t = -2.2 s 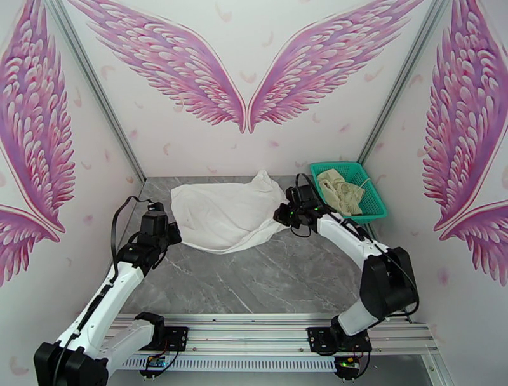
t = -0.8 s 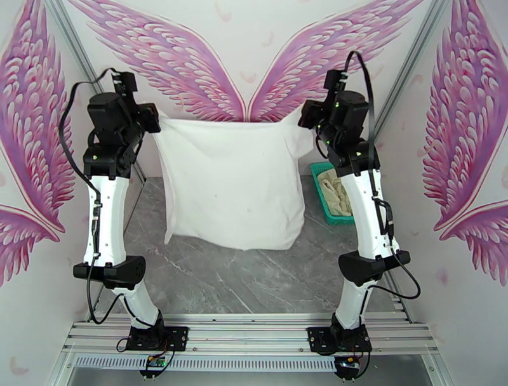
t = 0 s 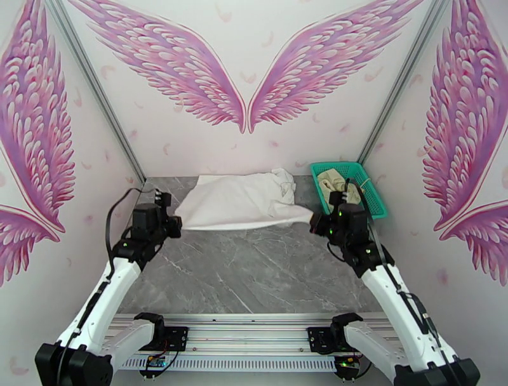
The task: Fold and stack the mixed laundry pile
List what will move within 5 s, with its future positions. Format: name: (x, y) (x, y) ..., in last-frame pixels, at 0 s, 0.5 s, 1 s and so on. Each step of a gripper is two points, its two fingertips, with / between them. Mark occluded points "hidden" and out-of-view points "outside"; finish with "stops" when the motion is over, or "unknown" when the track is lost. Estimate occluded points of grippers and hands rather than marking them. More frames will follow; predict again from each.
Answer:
white T-shirt: (241, 202) (241, 235) (240, 237) (240, 237) (240, 237) (238, 237) (234, 237) (235, 238) (240, 240) stops
left gripper: (178, 220)/(179, 222) (175, 262)/(178, 265) (188, 236)/(193, 240) (187, 226)/(191, 229) (185, 216)/(188, 219) (177, 215)/(180, 217) (167, 216)/(170, 219) (161, 214)/(165, 216) (168, 210)/(171, 213) (183, 213)/(187, 215) (182, 222)/(185, 223)
right gripper: (313, 218)/(311, 220) (313, 263)/(310, 267) (288, 242)/(285, 247) (280, 231)/(277, 236) (273, 222)/(271, 227) (283, 231)/(281, 235) (300, 247)/(298, 250) (313, 262)/(312, 265) (317, 266)/(315, 270) (308, 249)/(305, 255) (273, 207)/(271, 211)

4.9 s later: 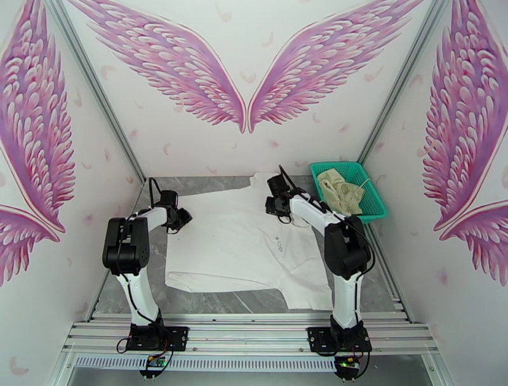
white T-shirt: (244, 241) (237, 240) (234, 239) (233, 240) (233, 236) (237, 231) stops
left gripper: (183, 222)/(187, 223) (171, 222)/(175, 224) (175, 221)/(178, 223) (181, 220)/(184, 221) (186, 213)/(189, 214) (185, 209)/(188, 210) (162, 236)/(168, 241) (162, 257)/(165, 265) (164, 267)/(166, 269) (157, 265)/(160, 270) (172, 255)/(176, 258)
right gripper: (271, 208)/(268, 212) (287, 201)/(285, 203) (286, 206)/(284, 208) (283, 212)/(281, 215) (286, 205)/(285, 207) (291, 201)/(290, 204) (291, 210)/(288, 213) (289, 225)/(287, 227) (291, 233)/(289, 235) (298, 251)/(296, 254) (303, 277)/(301, 284)

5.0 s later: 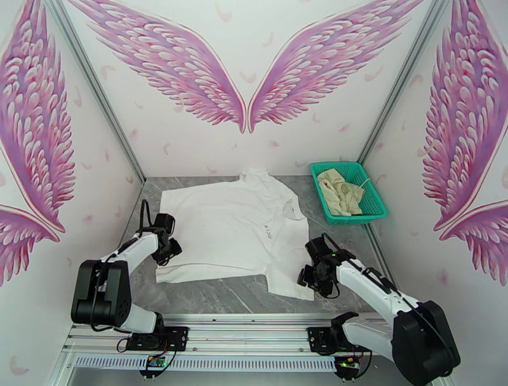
left gripper: (172, 255)/(176, 258) (175, 245)/(179, 248) (170, 241)/(173, 244) (168, 252)/(171, 254) (168, 255)/(171, 257) (175, 234)/(178, 236) (178, 215)/(182, 216) (177, 209)/(180, 210) (158, 241)/(163, 247) (161, 256)/(164, 259) (161, 259)/(163, 262)
right gripper: (303, 277)/(301, 284) (300, 284)/(301, 291) (296, 286)/(297, 290) (304, 286)/(305, 291) (306, 278)/(306, 283) (283, 236)/(281, 239) (274, 211)/(272, 213) (278, 202)/(275, 204) (285, 219)/(283, 223) (297, 249)/(295, 255) (303, 270)/(300, 276)

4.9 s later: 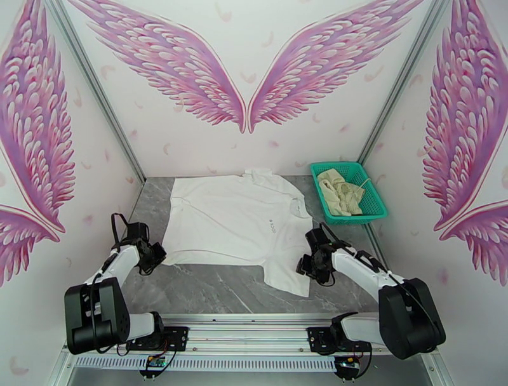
white T-shirt: (241, 223) (241, 225) (240, 228) (240, 228) (240, 227) (239, 226) (237, 220) (236, 215) stops
left gripper: (162, 259)/(164, 261) (160, 261)/(161, 264) (157, 260)/(160, 266) (160, 272)/(162, 277) (161, 266)/(162, 270) (161, 261)/(163, 264) (161, 246)/(162, 249) (161, 233)/(162, 235) (162, 225)/(163, 227) (163, 219)/(165, 221) (164, 215)/(166, 217)
right gripper: (302, 268)/(300, 275) (303, 277)/(302, 282) (309, 277)/(308, 283) (306, 286)/(306, 291) (306, 276)/(305, 280) (305, 265)/(303, 268) (300, 237)/(298, 239) (295, 213)/(294, 215) (296, 210)/(295, 212) (298, 210)/(297, 212) (302, 214)/(300, 216)

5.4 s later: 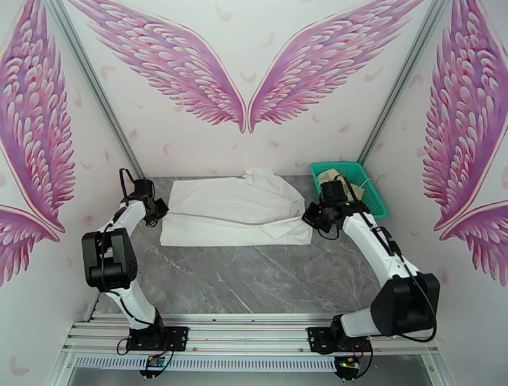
left gripper: (165, 212)/(167, 214) (165, 212)/(167, 214) (166, 213)/(168, 215) (166, 211)/(168, 213) (165, 212)/(167, 214) (164, 215)/(165, 217) (162, 216)/(163, 219) (159, 218)/(161, 220) (161, 222)/(163, 225) (164, 216)/(165, 222) (180, 213)/(183, 218)
right gripper: (305, 217)/(303, 219) (303, 220)/(302, 222) (303, 215)/(302, 217) (303, 213)/(301, 215) (300, 210)/(298, 212) (299, 208)/(298, 210) (301, 207)/(299, 210) (302, 207)/(301, 209) (300, 207)/(298, 209) (297, 204)/(295, 209) (286, 208)/(283, 214)

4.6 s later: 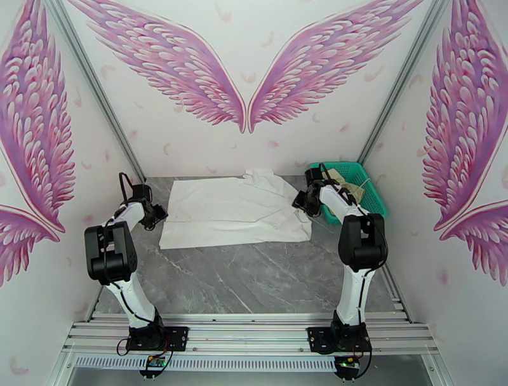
white T-shirt: (236, 210) (236, 210) (236, 210) (236, 211) (235, 212) (235, 213) (235, 213) (235, 214) (235, 216) (238, 232) (240, 237)
left gripper: (164, 214)/(166, 220) (186, 213)/(190, 218) (186, 223)/(190, 226) (184, 228)/(188, 231) (181, 230)/(185, 233) (177, 232)/(181, 236) (169, 237)/(167, 244) (163, 242)/(161, 248) (159, 248)/(160, 251) (155, 267)/(157, 270) (156, 251)/(154, 258)
right gripper: (296, 203)/(294, 209) (282, 210)/(279, 215) (281, 217)/(278, 220) (285, 222)/(283, 225) (292, 226)/(290, 230) (300, 230)/(297, 234) (300, 233)/(302, 240) (302, 238)/(304, 244) (304, 243)/(304, 246) (312, 263)/(312, 265) (316, 250)/(316, 257)

